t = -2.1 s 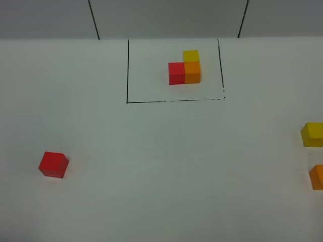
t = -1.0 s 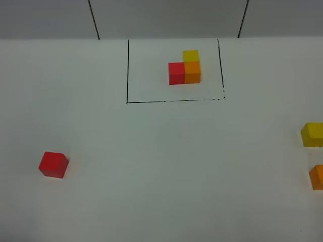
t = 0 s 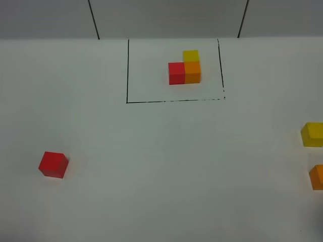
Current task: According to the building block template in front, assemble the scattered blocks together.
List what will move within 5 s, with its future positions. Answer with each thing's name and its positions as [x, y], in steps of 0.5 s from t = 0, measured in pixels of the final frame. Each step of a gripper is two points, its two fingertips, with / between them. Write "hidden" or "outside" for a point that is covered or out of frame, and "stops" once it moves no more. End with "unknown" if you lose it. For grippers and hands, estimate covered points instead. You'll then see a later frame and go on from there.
yellow block: [313, 135] [313, 135] [313, 135] [313, 135] [307, 132] [297, 128] [284, 125] [236, 137] [215, 131] [201, 124] [200, 126]
right gripper: outside [307, 151]/[317, 158] [296, 137]/[317, 132] [300, 134]/[322, 129] [298, 132]/[316, 126] [291, 132]/[305, 123] [280, 133]/[289, 121] [239, 150]/[234, 130] [222, 140]/[213, 123] [208, 130]/[199, 115] [206, 132]/[201, 116]

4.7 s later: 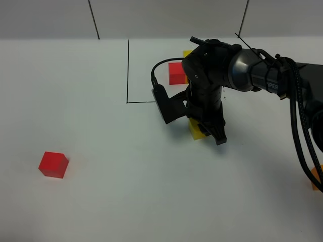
yellow block: [199, 128] [201, 124] [198, 123] stops
right gripper: [205, 133]/[198, 118] [206, 131]/[203, 115] [203, 131]/[201, 114] [204, 130]/[202, 112] [207, 127]/[201, 110] [210, 124]/[201, 107] [218, 120]/[210, 107] [249, 112]/[263, 115] outside outside outside

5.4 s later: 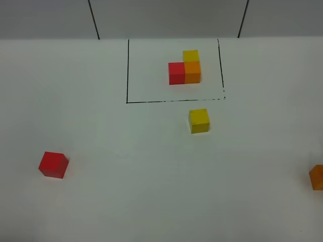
orange block: [320, 177] [320, 177] [320, 177] [316, 177] [290, 172] [238, 146] [214, 143] [209, 143] [204, 143] [203, 139] [203, 135]
right gripper: outside [320, 175]/[322, 174] [309, 179]/[322, 178] [306, 184]/[322, 182] [284, 179]/[307, 177] [228, 153]/[251, 151] [203, 149]/[225, 146] [199, 149]/[221, 146] [195, 150]/[216, 146] [195, 146]/[215, 143] [194, 142]/[215, 140]

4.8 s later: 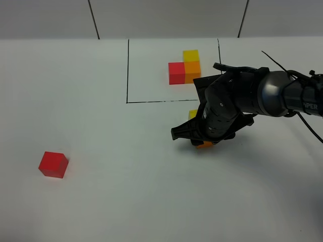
right gripper: [195, 143]/[215, 140] [194, 141]/[215, 139] [193, 140]/[215, 139] [192, 138]/[217, 136] [191, 129]/[225, 125] [244, 136]/[281, 131] [287, 143]/[322, 139] outside outside outside outside

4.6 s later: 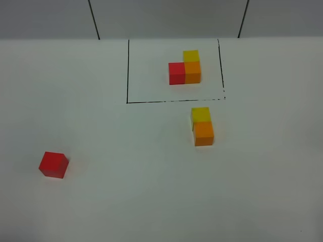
left gripper: outside outside outside outside outside outside [3, 162]/[51, 165] [27, 165]/[71, 171] [32, 167]/[69, 171] [34, 167]/[67, 171] [35, 169]/[67, 173]

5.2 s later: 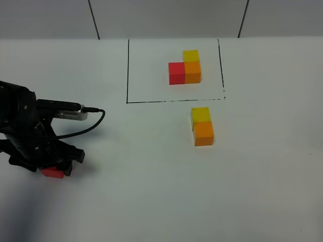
red block: [54, 165] [57, 151] [84, 132] [145, 122] [174, 130] [177, 133] [180, 136] [182, 134] [184, 132] stops
left gripper: [35, 170]/[67, 174] [44, 153]/[67, 158] [77, 127]/[87, 139] [143, 112]/[141, 130] [173, 120]/[171, 138] [176, 124]/[174, 141] [178, 127]/[178, 146] [181, 126]/[180, 144] stops

